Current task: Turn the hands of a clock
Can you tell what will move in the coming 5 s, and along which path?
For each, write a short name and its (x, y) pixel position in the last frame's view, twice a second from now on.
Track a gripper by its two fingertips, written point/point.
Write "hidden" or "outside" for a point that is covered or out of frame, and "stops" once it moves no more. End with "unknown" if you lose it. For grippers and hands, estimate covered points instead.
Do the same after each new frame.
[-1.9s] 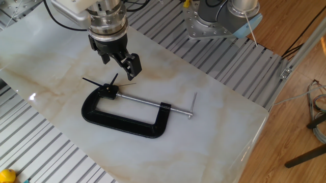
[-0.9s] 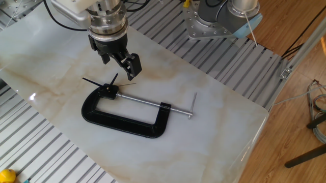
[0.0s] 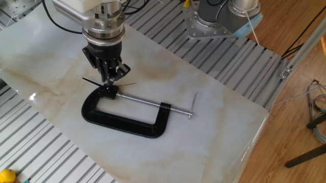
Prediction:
gripper: (110, 83)/(105, 79) (112, 87)/(107, 84) (114, 89)/(113, 89) (118, 86)/(117, 86) (121, 82)/(120, 82) (120, 81)/(120, 81) (124, 81)/(124, 80) (128, 78)/(128, 78) (114, 80)/(114, 79) (100, 85)/(99, 85) (100, 90)/(91, 85)

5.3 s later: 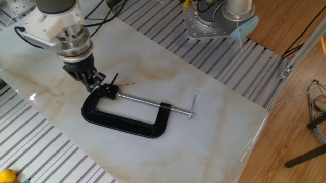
long black clock hand: (95, 83) (95, 83) (95, 83) (95, 83) (95, 83) (95, 83) (95, 83) (95, 84) (95, 84) (93, 88) (92, 90)
gripper: (99, 92)/(83, 85) (94, 92)/(82, 87) (93, 84)/(81, 80) (87, 79)/(86, 78) (89, 74)/(88, 73) (90, 71)/(90, 71) (92, 71)/(91, 71) (90, 76)/(89, 76) (88, 80)/(88, 80) (88, 85)/(87, 85) (88, 91)/(88, 91)

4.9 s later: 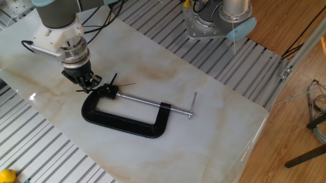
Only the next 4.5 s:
long black clock hand: (92, 90) (92, 90) (92, 90) (92, 90) (92, 91) (94, 94) (96, 98) stops
gripper: (88, 91)/(88, 91) (88, 88)/(87, 88) (86, 85)/(86, 84) (86, 85)/(85, 85) (86, 87)/(86, 87) (89, 95)/(88, 95) (92, 101)/(92, 101) (93, 100)/(93, 100) (93, 89)/(92, 89) (93, 84)/(92, 84)

